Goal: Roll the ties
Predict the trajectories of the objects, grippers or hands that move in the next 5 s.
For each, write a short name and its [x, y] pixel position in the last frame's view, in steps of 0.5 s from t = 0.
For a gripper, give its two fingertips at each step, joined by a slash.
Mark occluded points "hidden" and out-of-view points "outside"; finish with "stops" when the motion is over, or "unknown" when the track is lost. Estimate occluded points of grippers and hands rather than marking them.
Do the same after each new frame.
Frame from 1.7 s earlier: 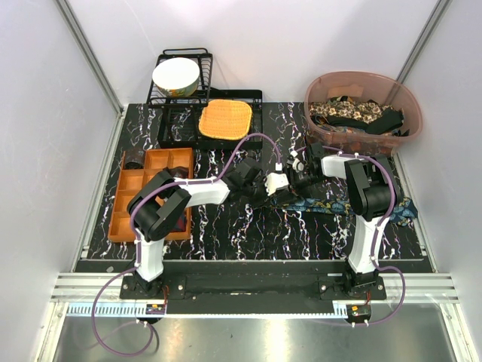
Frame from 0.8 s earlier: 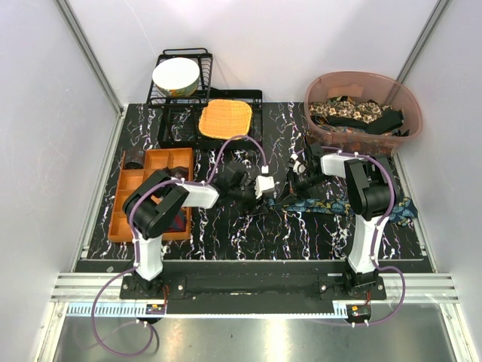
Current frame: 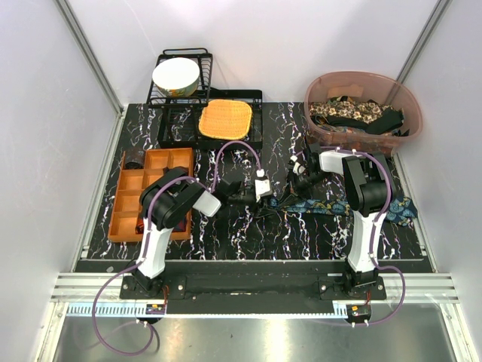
right gripper: [278, 204]/[282, 205] [281, 201]/[289, 204] [285, 198]/[297, 202] [286, 195]/[297, 199] [283, 197]/[290, 201] [280, 201]/[286, 203] [282, 203]/[287, 204] [282, 203]/[287, 204] [290, 202]/[295, 203] stops

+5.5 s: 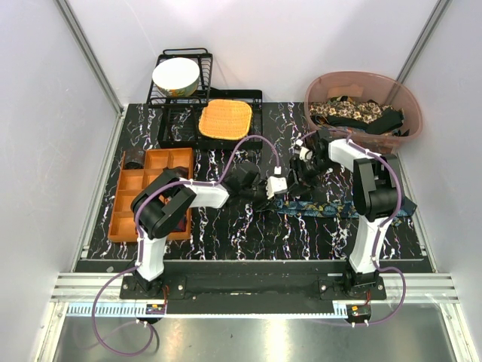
right gripper: [288, 191]/[297, 195] [284, 199]/[290, 201] [281, 205]/[286, 206] [281, 206]/[286, 207] [287, 205]/[292, 207] [292, 204]/[298, 206] [294, 204]/[300, 206] [294, 204]/[300, 207] [294, 204]/[300, 207] [302, 199]/[312, 203] [287, 191]/[296, 194]

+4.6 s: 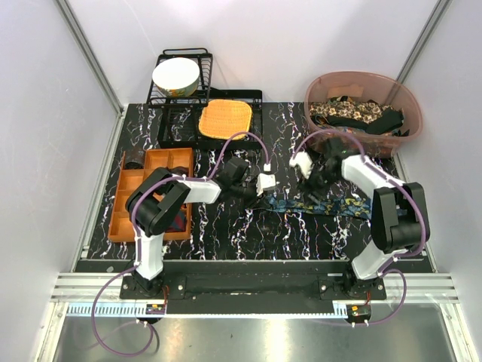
blue floral tie: [335, 207] [335, 207] [335, 207] [335, 207] [335, 207] [332, 207] [325, 207] stops
left gripper: [271, 209]/[272, 202] [271, 209]/[272, 202] [272, 209]/[273, 202] [272, 209]/[273, 202] [270, 212]/[271, 200] [262, 214]/[263, 199] [256, 207]/[261, 202] [259, 218]/[262, 209] [267, 221]/[267, 211] [272, 220]/[272, 211] [273, 220]/[274, 212]
right gripper: [304, 197]/[316, 202] [282, 190]/[291, 193] [277, 196]/[283, 199] [276, 198]/[282, 200] [277, 202]/[282, 203] [279, 205]/[284, 206] [276, 209]/[280, 210] [274, 212]/[279, 213] stops

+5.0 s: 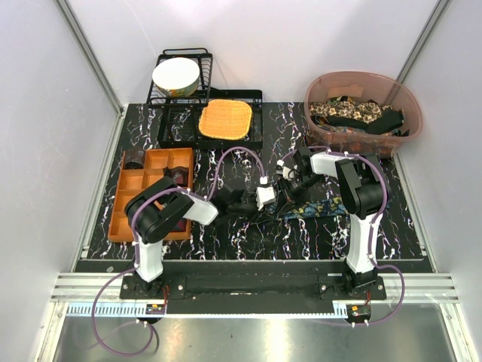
left gripper: [273, 220]/[274, 212] [269, 213]/[272, 206] [267, 211]/[270, 204] [266, 211]/[270, 205] [266, 211]/[270, 205] [267, 211]/[270, 205] [269, 214]/[271, 203] [271, 215]/[273, 203] [272, 212]/[274, 204] [270, 207]/[272, 200] [270, 208]/[272, 200]
right gripper: [276, 213]/[281, 214] [283, 206]/[291, 208] [285, 201]/[293, 204] [282, 206]/[289, 208] [279, 205]/[285, 207] [275, 200]/[282, 202] [273, 206]/[278, 207] [273, 210]/[278, 211] [279, 209]/[285, 211] [287, 205]/[294, 207] [280, 199]/[288, 202]

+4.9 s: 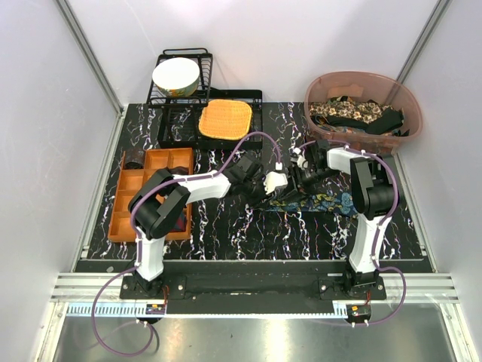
blue floral tie: [322, 203] [319, 204] [319, 205] [319, 206] [319, 206] [319, 207] [318, 209] [318, 211] [318, 212] [318, 212] [317, 219]
left gripper: [270, 207]/[272, 200] [270, 208]/[272, 201] [274, 212]/[275, 200] [277, 213]/[277, 201] stops
right gripper: [282, 200]/[289, 203] [274, 196]/[280, 198] [276, 203]/[281, 205] [277, 207]/[282, 209] [280, 201]/[286, 204] [280, 199]/[287, 202] [277, 206]/[282, 207] [279, 208]/[284, 209] [279, 206]/[284, 207] [278, 205]/[283, 206] [280, 210]/[285, 210]

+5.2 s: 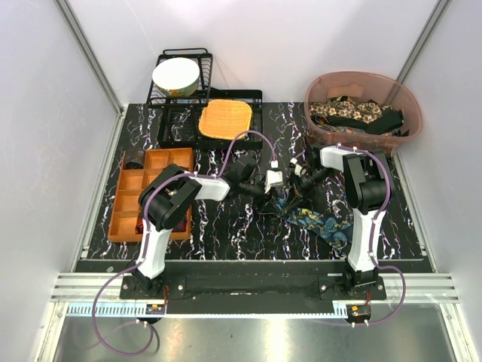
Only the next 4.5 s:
blue floral tie: [316, 222] [316, 222] [315, 222] [315, 222] [315, 223] [315, 223] [314, 221] [314, 221] [310, 213] [307, 210]
left gripper: [279, 215]/[280, 200] [280, 214]/[281, 202] [275, 213]/[277, 204] [275, 213]/[277, 204] [275, 213]/[277, 204] [274, 213]/[277, 203] [274, 213]/[276, 203] [273, 213]/[276, 203] [271, 211]/[273, 202] [270, 211]/[272, 202]
right gripper: [281, 212]/[286, 212] [284, 213]/[289, 213] [308, 213]/[316, 212] [320, 222]/[331, 221] [321, 230]/[331, 228] [321, 227]/[330, 226] [323, 218]/[334, 218] [327, 208]/[339, 210] [317, 190]/[328, 188] [294, 195]/[301, 196]

